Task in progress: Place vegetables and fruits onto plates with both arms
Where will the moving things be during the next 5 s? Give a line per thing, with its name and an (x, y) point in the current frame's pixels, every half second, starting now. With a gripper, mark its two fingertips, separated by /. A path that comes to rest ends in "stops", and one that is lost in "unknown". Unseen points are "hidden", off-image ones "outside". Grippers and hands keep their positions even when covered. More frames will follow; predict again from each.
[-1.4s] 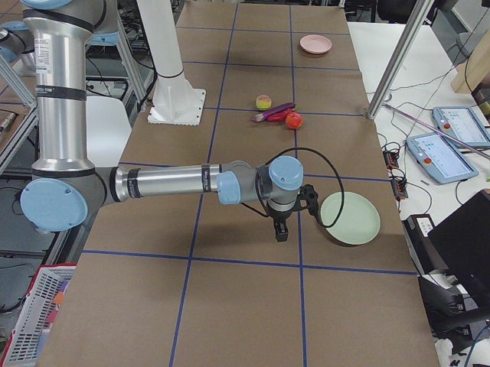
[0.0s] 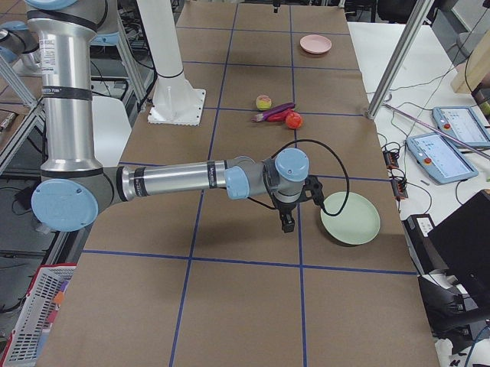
red pomegranate: (294, 121) (294, 121) (294, 121) (294, 121) (294, 121) (294, 121) (294, 121) (294, 121) (295, 122) (301, 126) (306, 131)
robot's left gripper: (277, 7)/(275, 13) (279, 24)/(280, 30) (280, 52)/(283, 59) (284, 77)/(286, 85) (286, 92)/(285, 101) (286, 98)/(285, 107) (285, 101)/(287, 109) (283, 103)/(286, 109) (282, 104)/(286, 110) stops

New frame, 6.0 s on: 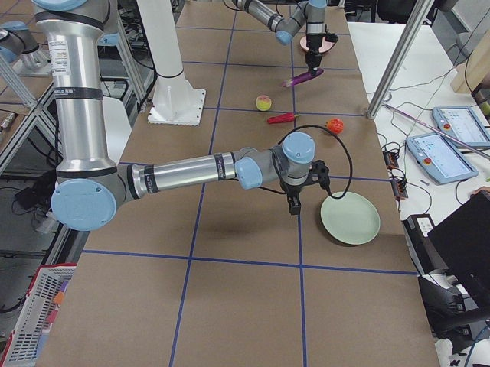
purple eggplant: (303, 77) (307, 60) (310, 43) stops
robot's left gripper: (310, 74)/(313, 76) (322, 41)/(324, 43) (319, 30)/(320, 34) (320, 30)/(322, 34) (320, 25)/(325, 31) (300, 30)/(305, 34) (289, 36)/(295, 40) (288, 37)/(293, 41) (284, 36)/(290, 41) stops
robot's right gripper: (287, 187)/(292, 210) (294, 168)/(297, 189) (294, 165)/(296, 186) (296, 159)/(298, 179) (301, 140)/(302, 159) (319, 122)/(318, 138) (332, 110)/(330, 125) (340, 100)/(338, 115) (340, 105)/(339, 120) (339, 109)/(339, 123) (337, 110)/(336, 124)

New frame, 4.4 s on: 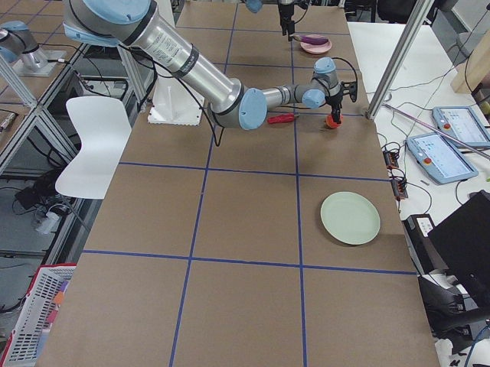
red pomegranate: (334, 120) (334, 120) (334, 120) (334, 120) (343, 135) (354, 154) (359, 172) (354, 188) (348, 204) (344, 214) (340, 218)
robot's right gripper: (340, 109)/(339, 123) (337, 110)/(336, 124) (336, 112)/(335, 125) (336, 114)/(336, 124) (343, 111)/(344, 122) (355, 133)/(357, 145) (363, 169)/(364, 183) (357, 194)/(356, 209) (353, 195)/(353, 211) (345, 175)/(345, 195) (329, 147)/(328, 166)

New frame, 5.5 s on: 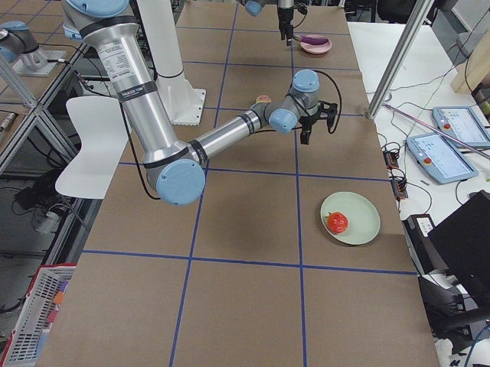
red chili pepper: hidden hidden hidden hidden hidden hidden hidden (308, 86) (309, 76) (312, 60) (314, 45)
robot's left gripper: (283, 41)/(288, 47) (280, 64)/(287, 70) (282, 90)/(288, 98) (282, 106)/(287, 115) (281, 112)/(286, 122) (280, 116)/(283, 123) (285, 116)/(286, 119) (304, 95)/(306, 97) (316, 62)/(317, 64) (315, 41)/(316, 44) (312, 38)/(313, 41)
robot's right gripper: (311, 125)/(307, 143) (301, 117)/(295, 135) (296, 122)/(291, 141) (296, 127)/(290, 145) (297, 129)/(291, 147) (297, 129)/(292, 148) (298, 129)/(292, 148) (297, 126)/(292, 144) (294, 123)/(289, 141) (292, 122)/(288, 140) (290, 122)/(286, 140)

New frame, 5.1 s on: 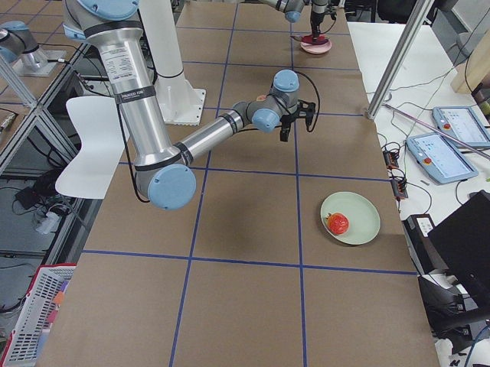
robot's right gripper: (290, 122)/(285, 140) (282, 112)/(276, 128) (270, 99)/(262, 113) (268, 94)/(257, 104) (273, 93)/(260, 101) (272, 94)/(259, 102) (271, 95)/(258, 102) stops

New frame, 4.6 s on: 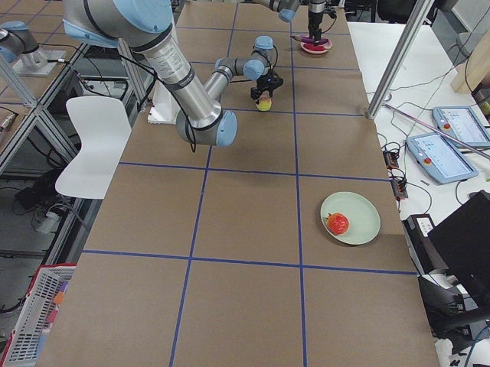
yellow-pink peach: (263, 102) (267, 100) (271, 97) (298, 113) (327, 133) (336, 162) (345, 192) (351, 212) stops
robot's left gripper: (310, 39)/(314, 46) (309, 40)/(313, 47) (308, 40)/(313, 47) (308, 41)/(313, 48) (305, 44)/(310, 51) (304, 46)/(309, 53) (304, 47)/(309, 54) (304, 46)/(308, 52) (293, 31)/(293, 38) (278, 14)/(275, 21) (270, 6)/(267, 12)
robot's right gripper: (270, 97)/(258, 104) (270, 97)/(260, 102) (278, 90)/(268, 96) (303, 97)/(293, 104) (331, 127)/(323, 136) (351, 170)/(343, 180) (352, 199)/(344, 210) (350, 191)/(341, 206) (328, 179)/(323, 198) (287, 181)/(285, 202) (266, 190)/(267, 213)

